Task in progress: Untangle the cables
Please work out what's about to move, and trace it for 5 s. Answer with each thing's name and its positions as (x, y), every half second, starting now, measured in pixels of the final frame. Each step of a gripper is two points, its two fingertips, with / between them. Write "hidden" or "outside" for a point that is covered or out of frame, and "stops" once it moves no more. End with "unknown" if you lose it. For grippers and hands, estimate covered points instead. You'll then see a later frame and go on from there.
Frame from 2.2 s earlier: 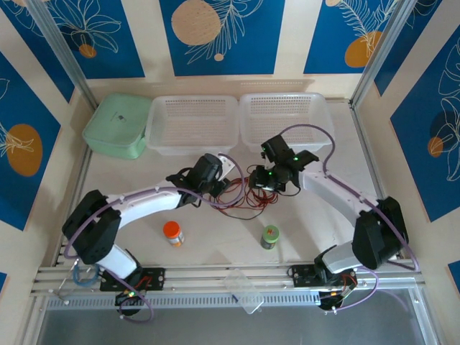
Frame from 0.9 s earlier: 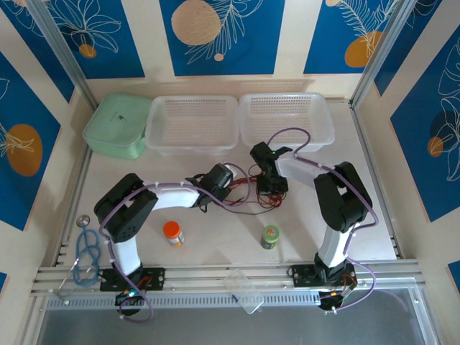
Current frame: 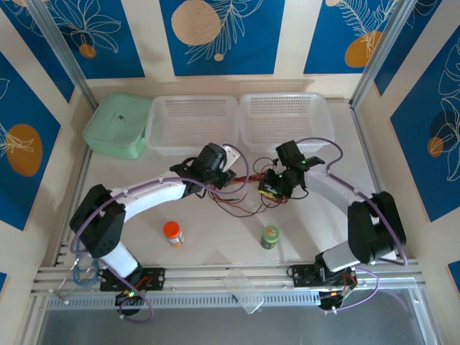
black cable: (241, 190) (241, 189) (237, 186) (234, 184) (234, 184) (234, 184) (233, 185) stops
red cable: (272, 188) (276, 188) (274, 184) (272, 181) (272, 181) (272, 181) (275, 183) (284, 186) stops
red cable: (241, 194) (242, 194) (239, 192) (236, 191) (236, 191) (236, 191) (235, 192) (233, 196) stops
robot's left gripper: (221, 164)/(231, 173) (222, 185)/(232, 192) (203, 184)/(213, 191) (193, 181)/(202, 189) (199, 168)/(209, 177) (200, 178)/(209, 188) (193, 177)/(201, 188) (189, 177)/(197, 188) (198, 157)/(208, 170) (193, 161)/(207, 172) (181, 173)/(197, 181)
robot's right gripper: (261, 191)/(266, 193) (260, 198)/(261, 198) (283, 195)/(283, 195) (294, 190)/(298, 192) (279, 193)/(293, 203) (280, 195)/(292, 203) (297, 190)/(297, 190) (311, 188)/(312, 188) (296, 184)/(311, 185) (252, 182)/(264, 181) (242, 187)/(253, 187)

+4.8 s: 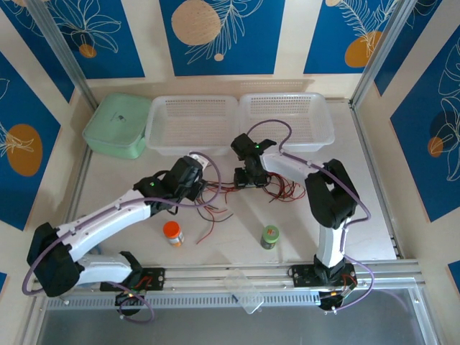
black cable: (231, 186) (231, 186) (231, 185) (233, 184) (241, 176) (256, 139) (272, 102) (278, 97) (277, 114) (277, 128) (280, 127)
robot's left gripper: (184, 171)/(199, 180) (182, 173)/(199, 181) (183, 173)/(199, 181) (183, 173)/(199, 181) (184, 174)/(200, 182) (189, 174)/(204, 182) (192, 176)/(206, 184) (195, 179)/(209, 186) (195, 181)/(209, 189) (180, 184)/(202, 196) (190, 178)/(211, 187)
robot's right gripper: (242, 187)/(253, 186) (249, 183)/(259, 183) (255, 179)/(257, 179) (257, 171)/(257, 171) (268, 135)/(269, 135) (283, 92)/(284, 92) (308, 55)/(309, 55) (320, 30)/(321, 30) (298, 68)/(298, 68) (289, 124)/(294, 125) (283, 110)/(301, 115)

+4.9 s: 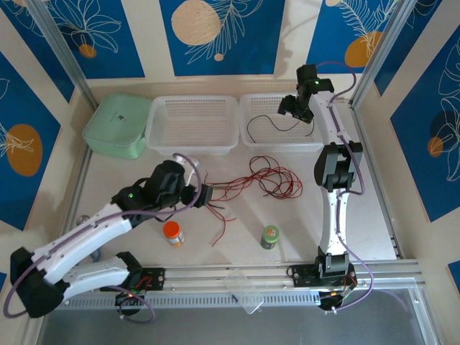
red cable: (266, 180) (266, 180) (266, 180) (266, 180) (261, 175) (253, 170) (240, 160) (215, 128) (196, 105) (201, 117) (205, 129)
robot's left gripper: (187, 178)/(208, 187) (209, 180)/(226, 188) (222, 182)/(234, 189) (228, 185)/(229, 186) (230, 171)/(230, 171) (232, 159)/(232, 160) (223, 145)/(223, 145) (190, 96)/(191, 96) (171, 76)/(171, 76) (176, 82)/(176, 82) (188, 111)/(189, 112)
robot's right gripper: (284, 114)/(300, 119) (292, 121)/(309, 125) (287, 154)/(301, 157) (287, 156)/(300, 159) (284, 158)/(296, 161) (255, 174)/(265, 177) (252, 177)/(261, 180) (258, 181)/(265, 183) (260, 183)/(268, 186) (259, 186)/(270, 189) (261, 187)/(273, 190)

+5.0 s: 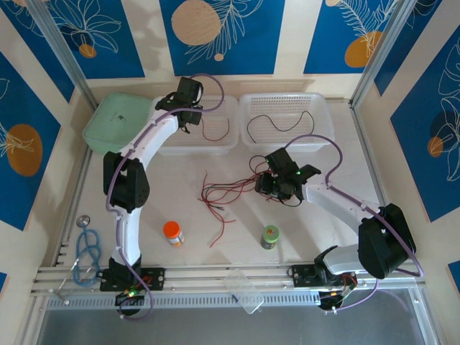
red cable: (205, 129) (197, 132) stops
red cable: (275, 184) (275, 184) (276, 184) (276, 184) (277, 185) (276, 184) (276, 183) (275, 173) (272, 152) (268, 108) (229, 95)
robot's left gripper: (188, 112)/(189, 112) (184, 126)/(197, 129) (175, 125)/(192, 127) (174, 155)/(191, 156) (178, 157)/(196, 159) (182, 160)/(199, 162) (185, 158)/(202, 161) (198, 155)/(213, 161) (209, 156)/(223, 166) (214, 160)/(228, 171) (193, 158)/(209, 169)
robot's right gripper: (261, 187)/(273, 190) (263, 191)/(274, 194) (259, 193)/(268, 195) (259, 192)/(265, 192) (258, 189)/(264, 189) (257, 193)/(265, 192) (262, 194)/(262, 194) (261, 149)/(261, 149) (259, 114)/(259, 114) (261, 66)/(261, 66) (223, 58)/(223, 58)

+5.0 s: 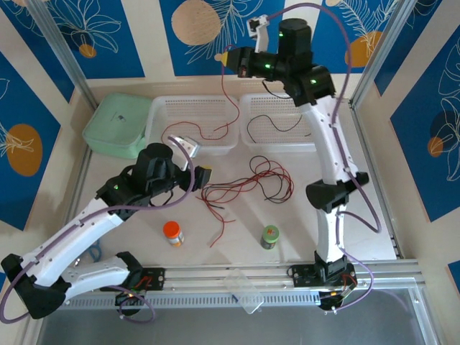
red cable: (229, 95) (220, 108) (212, 122) (205, 132) stops
red cable: (255, 180) (255, 180) (255, 180) (255, 180) (255, 180) (255, 180) (255, 180) (255, 180) (257, 173) (258, 165) (257, 151)
robot's left gripper: (193, 158)/(209, 168) (190, 161)/(207, 171) (190, 163)/(207, 172) (192, 171)/(208, 178) (195, 175)/(211, 182) (218, 181)/(226, 187) (232, 197)/(237, 203) (229, 197)/(235, 203) (233, 199)/(233, 199) (246, 157)/(246, 157) (247, 146)/(248, 146)
robot's right gripper: (223, 58)/(224, 58) (201, 84)/(202, 84) (196, 108)/(196, 108) (199, 128)/(203, 127) (196, 129)/(211, 127) (241, 104)/(258, 104) (280, 142)/(296, 143) (289, 155)/(305, 158) (289, 159)/(304, 162) (282, 181)/(295, 186) (271, 176)/(281, 183)

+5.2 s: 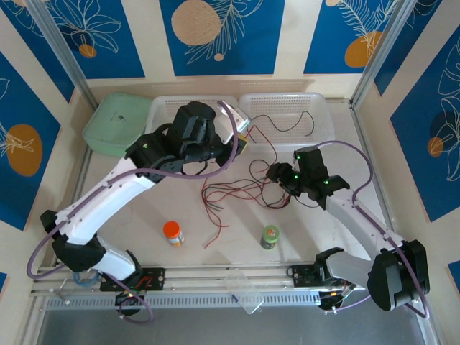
red cable: (257, 145) (249, 127) (216, 122) (207, 127) (205, 130) stops
robot's left gripper: (245, 141)/(245, 141) (236, 127)/(236, 127) (211, 94)/(211, 94) (201, 96)/(201, 96) (205, 117)/(205, 117) (206, 133)/(208, 134) (198, 112)/(213, 117) (185, 108)/(203, 114) (177, 138)/(195, 142) (176, 142)/(194, 146) (176, 147)/(193, 150)
robot's right gripper: (270, 174)/(280, 181) (272, 176)/(281, 183) (275, 182)/(285, 189) (277, 185)/(287, 192) (280, 189)/(290, 196) (279, 190)/(290, 196) (273, 190)/(285, 196) (261, 190)/(274, 193) (261, 190)/(269, 192) (263, 189)/(263, 189) (264, 163)/(265, 163)

